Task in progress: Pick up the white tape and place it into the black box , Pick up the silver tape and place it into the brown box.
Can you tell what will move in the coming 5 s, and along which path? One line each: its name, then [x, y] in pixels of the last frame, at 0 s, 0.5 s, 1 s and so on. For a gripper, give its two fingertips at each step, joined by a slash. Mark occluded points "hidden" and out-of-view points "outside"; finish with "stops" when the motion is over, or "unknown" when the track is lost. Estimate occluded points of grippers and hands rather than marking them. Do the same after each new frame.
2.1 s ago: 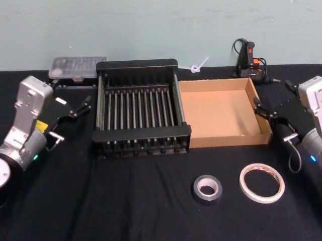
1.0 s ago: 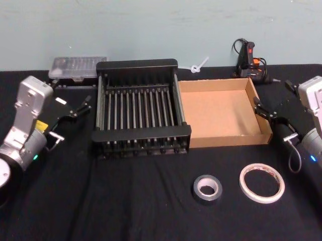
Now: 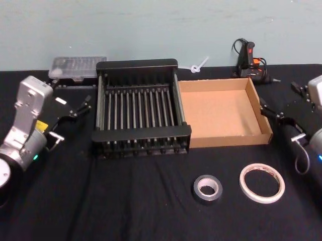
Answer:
robot's right gripper: [262, 99]/[291, 85] [271, 108]/[301, 95] [273, 133]/[302, 118] [266, 158]/[292, 142] [261, 169]/[286, 155] [259, 169]/[284, 156] [259, 169]/[284, 157] [258, 170]/[282, 158] [256, 173]/[281, 160] stops

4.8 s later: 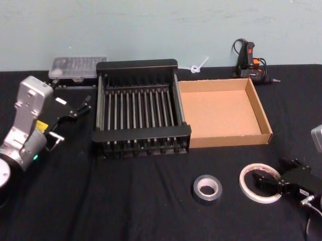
white tape roll: [262, 183] [262, 183] [262, 183] [259, 181] [258, 177] [257, 167] [249, 144] [236, 123] [214, 107] [186, 102] [166, 102]
robot's right gripper: [256, 173]/[280, 161] [257, 172]/[279, 161] [262, 169]/[274, 163] [268, 167]/[271, 166] [268, 167]/[271, 166] [267, 156]/[271, 154] [262, 129]/[265, 128] [248, 110]/[251, 109] [226, 94]/[229, 93] [195, 88]/[198, 86] [175, 89]/[178, 87]

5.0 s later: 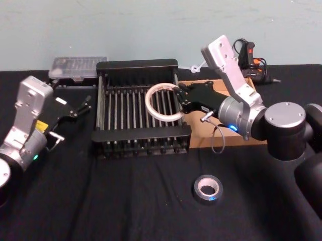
white tape roll: [166, 102] [164, 101] [161, 124] [160, 125] stops
robot's right gripper: [175, 89]/[178, 87] [173, 88]/[176, 86] [170, 90]/[179, 84] [164, 93]/[184, 80] [164, 94]/[188, 78] [182, 95]/[206, 79] [211, 115]/[235, 95] [210, 151]/[232, 129] [207, 168]/[227, 147] [207, 178]/[227, 158] [205, 181]/[225, 161]

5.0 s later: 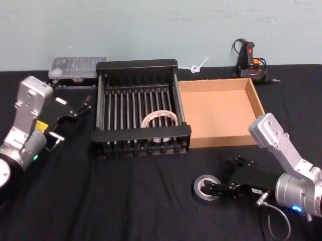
silver tape roll: [208, 190] [208, 190] [208, 190] [208, 190] [208, 190] [209, 186] [212, 183] [216, 169] [226, 132] [233, 116] [233, 112]
robot's right gripper: [205, 181]/[225, 161] [204, 182]/[224, 162] [204, 184]/[224, 164] [204, 183]/[224, 164] [206, 180]/[221, 166] [212, 176]/[217, 171] [213, 175]/[217, 172] [216, 160]/[220, 157] [232, 120]/[236, 118] [237, 106]/[242, 105] [237, 104]/[242, 103]

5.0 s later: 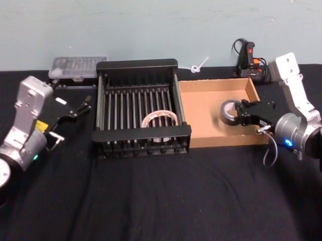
silver tape roll: [233, 112] [233, 112] [231, 122] stops
robot's right gripper: [237, 104]/[242, 103] [238, 104]/[242, 102] [232, 105]/[245, 101] [227, 108]/[251, 99] [226, 108]/[251, 98] [237, 91]/[266, 79] [248, 102]/[279, 87] [249, 109]/[281, 95] stops

